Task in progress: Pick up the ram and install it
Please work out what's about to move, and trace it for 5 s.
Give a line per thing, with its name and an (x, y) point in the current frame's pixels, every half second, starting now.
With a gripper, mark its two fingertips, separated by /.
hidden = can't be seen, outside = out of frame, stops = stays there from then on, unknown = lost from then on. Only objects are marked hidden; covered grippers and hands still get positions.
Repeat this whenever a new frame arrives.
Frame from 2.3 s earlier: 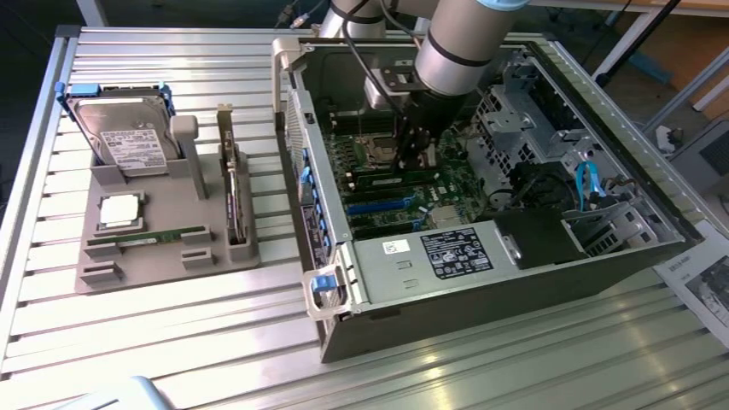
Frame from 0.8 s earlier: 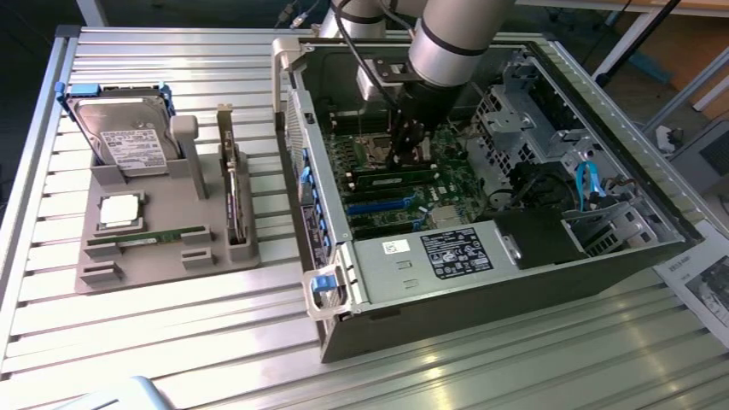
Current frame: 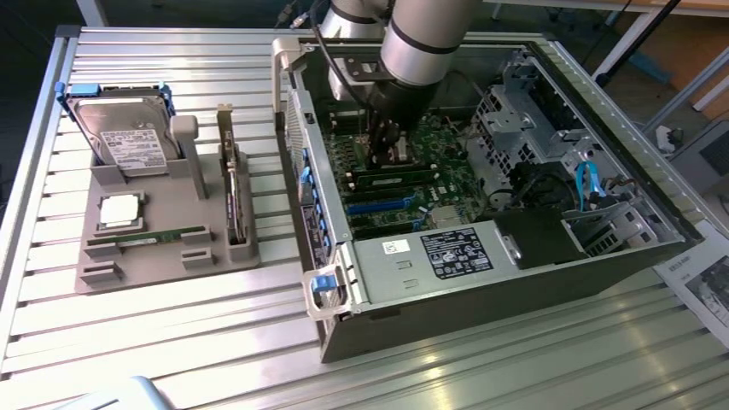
gripper: (363, 217)/(363, 217) (356, 217)/(356, 217) (353, 217)/(353, 217) (351, 217)/(351, 217) (351, 217)/(351, 218) (351, 218)/(351, 219) (351, 219)/(351, 219) (350, 220)/(350, 220) stops

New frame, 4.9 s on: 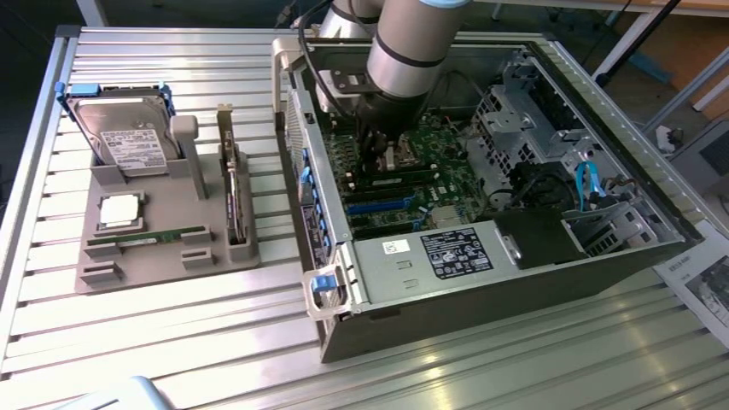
gripper: (349, 224)/(349, 224) (349, 225)/(349, 225) (349, 225)/(349, 225) (348, 226)/(348, 226) (348, 226)/(348, 226) (347, 226)/(347, 226) (347, 225)/(347, 226) (346, 222)/(346, 222) (345, 218)/(345, 218) (344, 211)/(344, 211) (345, 208)/(345, 208)

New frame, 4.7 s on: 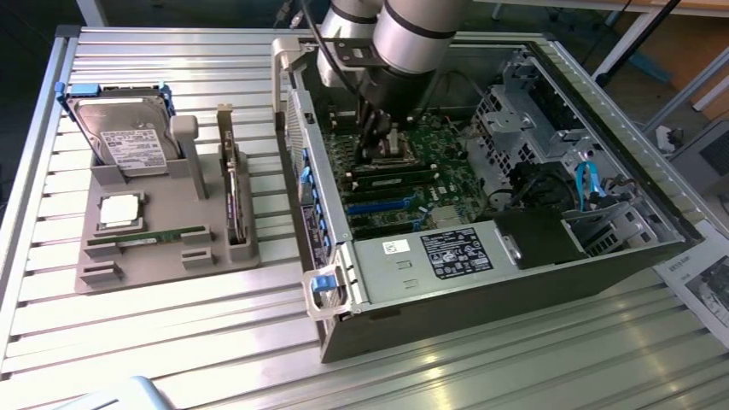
gripper: (344, 210)/(344, 210) (345, 207)/(345, 207) (345, 198)/(345, 198) (345, 192)/(345, 192) (346, 185)/(346, 185) (346, 184)/(346, 184) (349, 185)/(349, 185) (351, 185)/(351, 185) (359, 185)/(359, 185) (375, 186)/(375, 186) (388, 186)/(388, 186)

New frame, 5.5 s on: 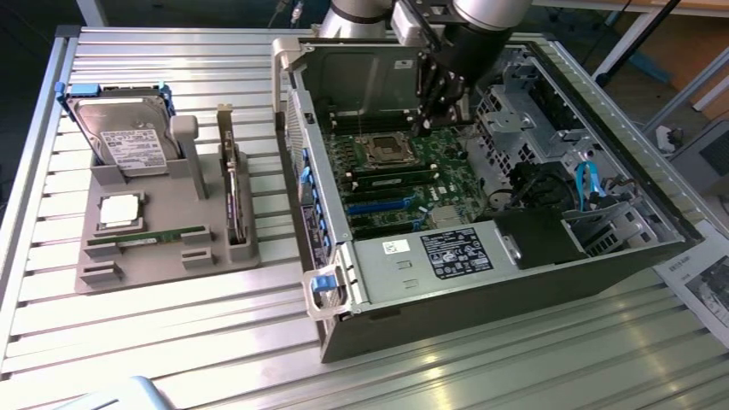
gripper: (402, 187)/(402, 187) (413, 187)/(413, 187) (416, 187)/(416, 188) stops

